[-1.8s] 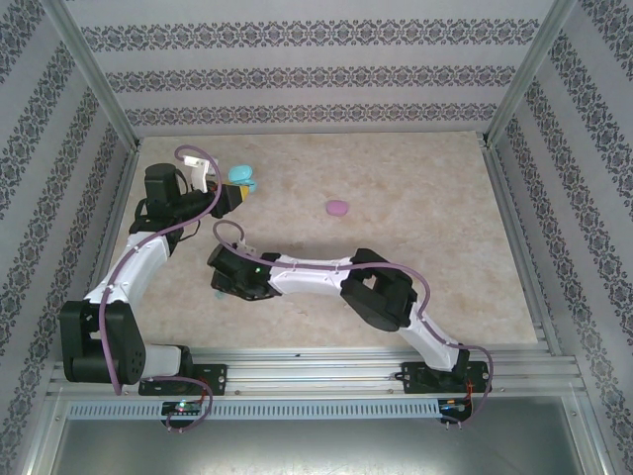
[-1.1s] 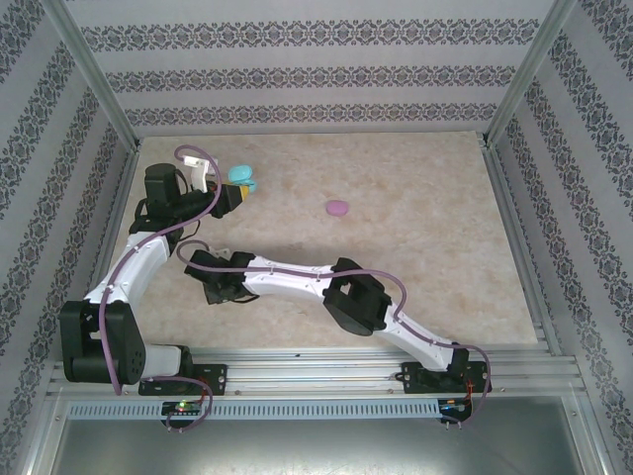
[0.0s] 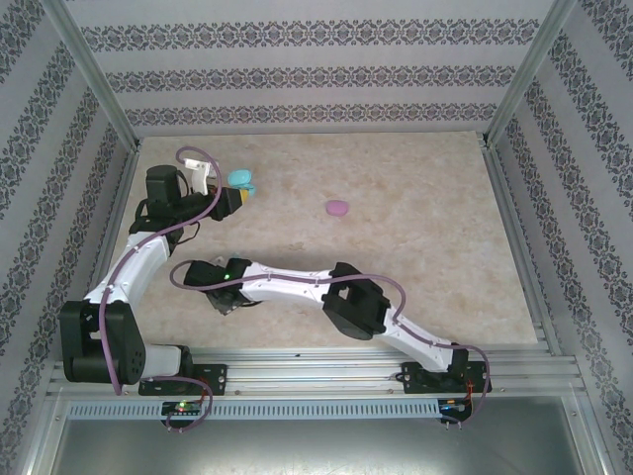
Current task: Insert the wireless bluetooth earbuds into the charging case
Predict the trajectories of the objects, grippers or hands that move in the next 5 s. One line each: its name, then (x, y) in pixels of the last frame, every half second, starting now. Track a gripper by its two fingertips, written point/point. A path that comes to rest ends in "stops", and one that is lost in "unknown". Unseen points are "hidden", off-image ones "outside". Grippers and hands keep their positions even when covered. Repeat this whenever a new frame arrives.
light blue charging case: (241, 184) (244, 183) (253, 196) (252, 201) (256, 205) (285, 225) (289, 228) (290, 229) stops
robot's left gripper: (237, 191)/(243, 192) (240, 191)/(246, 193) (249, 202)/(255, 204) (249, 209)/(254, 211) (252, 211)/(257, 213) (282, 232)/(286, 237) (284, 231)/(287, 238) (284, 232)/(287, 238) (287, 234)/(290, 241) stops
robot's right gripper: (231, 297)/(235, 294) (302, 291)/(306, 288) (330, 285)/(337, 281) (322, 289)/(334, 282) (343, 272)/(359, 278) (343, 286)/(353, 293) (328, 286)/(335, 292) (330, 288)/(337, 293) (335, 285)/(342, 291) stops

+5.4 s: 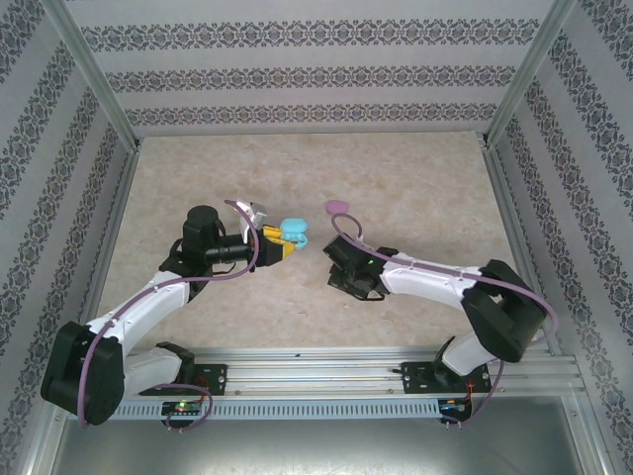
robot's left gripper: (289, 238)/(292, 245) (295, 238)/(297, 247) (299, 241)/(300, 251) stops
robot's right gripper: (338, 279)/(342, 281) (351, 253)/(353, 254) (326, 243)/(329, 243) (310, 242)/(313, 242) (302, 242)/(305, 242) (305, 244)/(308, 244) (298, 246)/(308, 246) (295, 246)/(310, 247) (296, 246)/(311, 248) (305, 247)/(316, 249) (302, 245)/(312, 247)

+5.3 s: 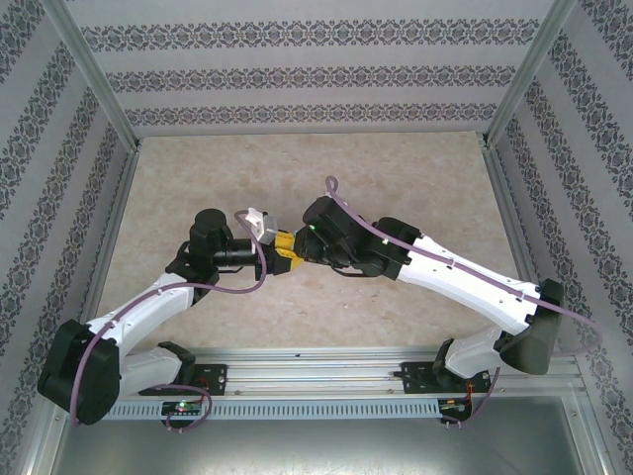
light blue charging case: hidden hidden hidden (295, 221) (269, 185) (258, 172) (252, 167) (251, 166) (250, 166) (251, 167) (253, 178)
light blue earbud: hidden hidden hidden (289, 224) (265, 189) (255, 176) (250, 172) (249, 171) (248, 170) (249, 171) (250, 182)
robot's left gripper: (301, 245)/(302, 255) (301, 246)/(302, 256) (300, 245)/(302, 255) (290, 224)/(294, 231) (264, 190)/(269, 194) (254, 179)/(259, 181) (250, 175)/(254, 177) (249, 174)/(253, 176) (248, 174)/(252, 176) (248, 173)/(253, 176) (248, 184)/(252, 186)
robot's right gripper: (300, 244)/(311, 246) (296, 243)/(307, 245) (294, 245)/(305, 247) (308, 246)/(319, 249) (264, 279)/(273, 279) (231, 274)/(244, 274) (227, 262)/(241, 260) (230, 258)/(243, 256) (231, 258)/(238, 256) (246, 263)/(250, 262) (304, 293)/(308, 292)

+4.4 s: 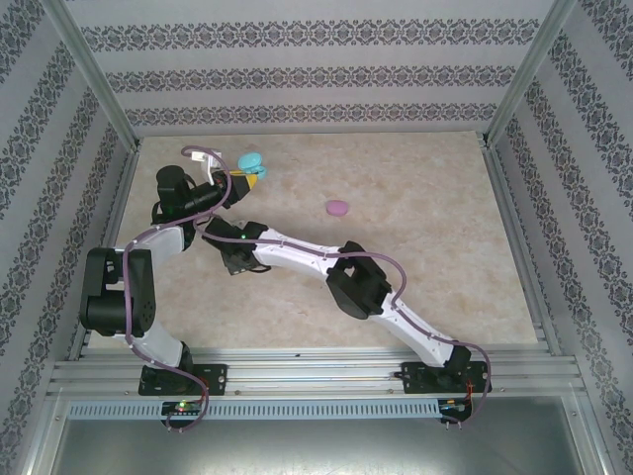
light blue charging case: (251, 166) (251, 175) (263, 197) (265, 209) (265, 216) stops
light blue earbud: (249, 170) (248, 179) (259, 201) (261, 213) (261, 219) stops
robot's left gripper: (249, 174)/(253, 176) (247, 181)/(252, 184) (260, 203)/(264, 206) (261, 217)/(266, 221) (262, 222)/(266, 226) stops
robot's right gripper: (242, 261)/(246, 260) (296, 287)/(300, 287) (310, 302)/(316, 301) (325, 293)/(341, 292) (287, 299)/(297, 299) (295, 303)/(305, 303) (315, 296)/(326, 297) (311, 291)/(322, 293) (302, 300)/(313, 302) (303, 298)/(314, 301) (313, 285)/(326, 288)

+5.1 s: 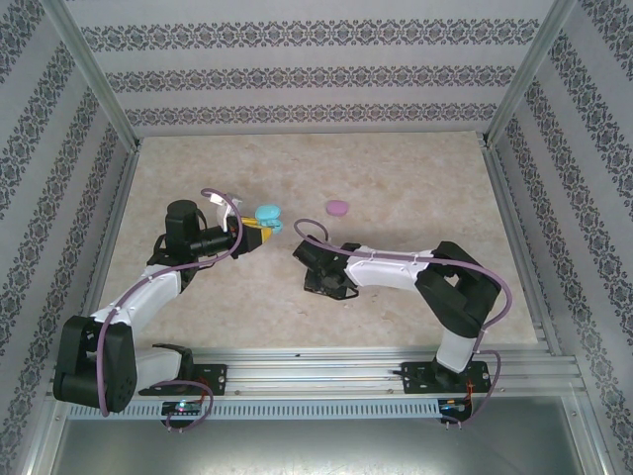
light blue charging case: (268, 220) (268, 220) (269, 220) (270, 221) (270, 221) (271, 224) (291, 239) (302, 248) (302, 248) (302, 248) hidden
light blue earbud: (263, 223) (263, 223) (264, 223) (265, 224) (266, 224) (267, 227) (284, 241) (295, 250) (295, 250) (294, 250) hidden
robot's left gripper: (264, 225)/(269, 230) (264, 225)/(269, 230) (266, 226)/(270, 231) (266, 226)/(270, 231) (266, 226)/(270, 231) (267, 229)/(272, 233) (286, 243)/(288, 249) (297, 251)/(298, 259) stops
robot's right gripper: (313, 284)/(326, 288) (311, 277)/(324, 281) (318, 277)/(328, 282) (315, 281)/(324, 287) (317, 284)/(323, 287) (315, 275)/(320, 276) (333, 249)/(339, 248) (318, 243)/(324, 241) (316, 246)/(322, 244) (311, 243)/(317, 241) (310, 246)/(316, 244)

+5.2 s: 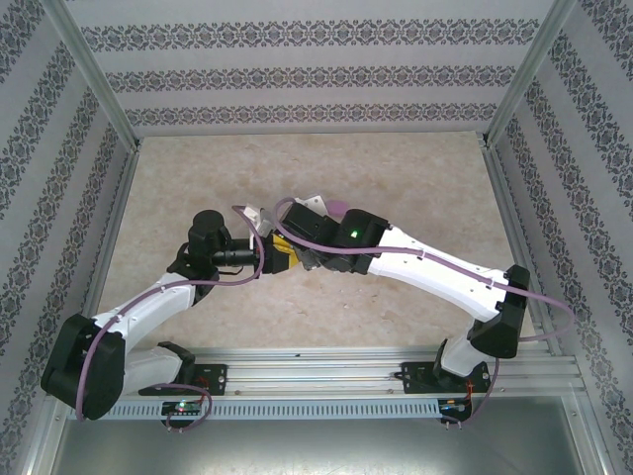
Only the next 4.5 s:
light blue charging case: hidden hidden hidden (305, 241) (305, 243) (305, 245) (303, 242) (301, 235) (299, 233) (317, 236)
robot's left gripper: (299, 246)/(301, 254) (299, 245)/(301, 253) (299, 246)/(301, 253) (299, 244)/(301, 252) (301, 246)/(302, 254) (300, 244)/(301, 252) (301, 240)/(302, 248) (299, 232)/(302, 240) (298, 229)/(302, 241) (290, 227)/(298, 249)
robot's right gripper: (312, 244)/(318, 242) (310, 243)/(319, 240) (308, 245)/(323, 239) (307, 238)/(325, 234) (331, 220)/(347, 222) (305, 232)/(321, 236) (304, 231)/(318, 240) (297, 227)/(302, 234) (294, 225)/(298, 232) (305, 225)/(309, 232)

